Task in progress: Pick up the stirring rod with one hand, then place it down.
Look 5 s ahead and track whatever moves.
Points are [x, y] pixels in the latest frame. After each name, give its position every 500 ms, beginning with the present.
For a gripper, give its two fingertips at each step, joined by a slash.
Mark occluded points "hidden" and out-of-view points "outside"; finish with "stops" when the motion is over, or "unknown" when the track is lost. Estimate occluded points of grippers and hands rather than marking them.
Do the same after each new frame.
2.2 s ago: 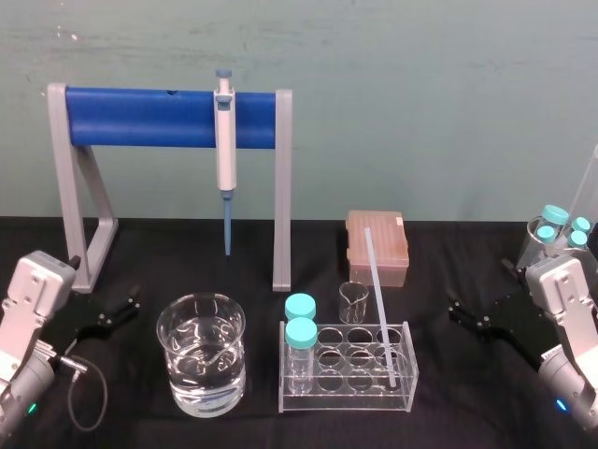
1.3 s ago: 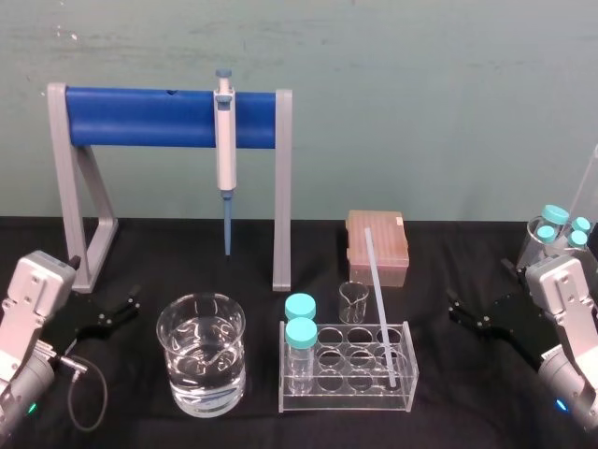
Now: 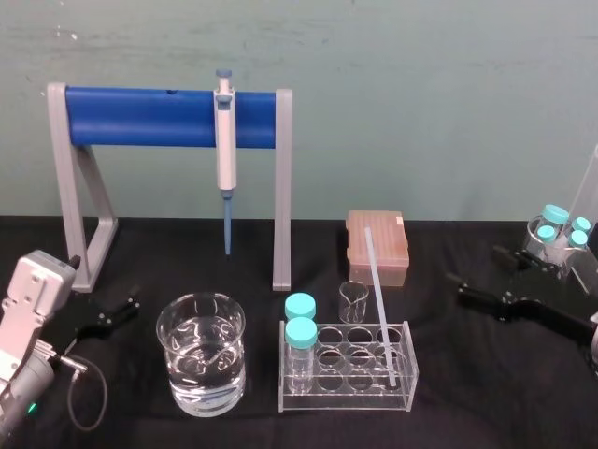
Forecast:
white stirring rod: [380, 307] [380, 307] [380, 307] [380, 307] [380, 307] [380, 307] [380, 307] [383, 301] [393, 284] [425, 238] [453, 216]
robot's right gripper: [447, 276]/[490, 251] [407, 283]/[439, 267] [377, 281]/[408, 262] [353, 276]/[385, 260] [340, 285]/[372, 268] [348, 281]/[372, 268] [359, 273]/[368, 268] [366, 267]/[369, 265] [378, 252]/[381, 250] [414, 201]/[417, 198] [454, 183]/[458, 180]

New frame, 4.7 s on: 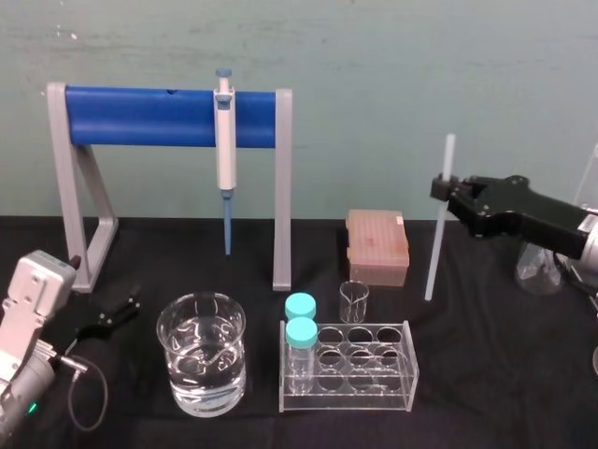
white stirring rod: [440, 217] [462, 216] [460, 215] [460, 215] [460, 216] [460, 216] [460, 216] [460, 216] [452, 220] [445, 224] [437, 228]
robot's right gripper: [432, 184]/[435, 182] [456, 182]/[459, 180] [453, 182]/[457, 180] [453, 182]/[456, 180] [453, 182]/[456, 180] [453, 182]/[456, 180] [453, 182]/[456, 180] [453, 182]/[456, 180] [453, 182]/[456, 180] [454, 183]/[457, 180] [431, 194]/[434, 192]

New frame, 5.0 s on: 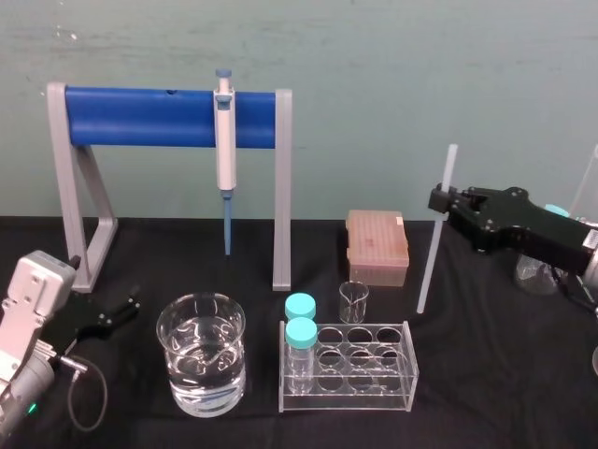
white stirring rod: [437, 228] [419, 244] [403, 259] [399, 267] [397, 278] [393, 286] [391, 295] [390, 302] [387, 306] [381, 307] [377, 308]
robot's right gripper: [431, 194]/[434, 192] [402, 218]/[405, 215] [394, 228]/[397, 225] [390, 235]/[392, 232] [390, 247]/[392, 244] [385, 259]/[387, 256] [383, 266]/[386, 263] [382, 275]/[385, 272] [376, 281]/[384, 272] [374, 280]/[396, 256] [427, 255]/[474, 237]

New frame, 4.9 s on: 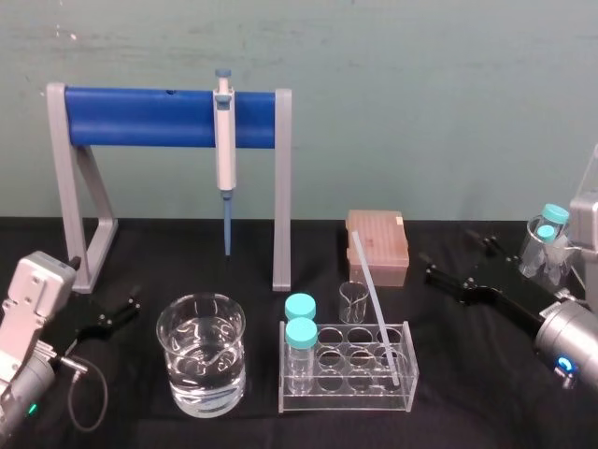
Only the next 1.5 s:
robot's right gripper: [416, 255]/[459, 234] [431, 270]/[482, 255] [428, 276]/[479, 262] [429, 275]/[480, 260]

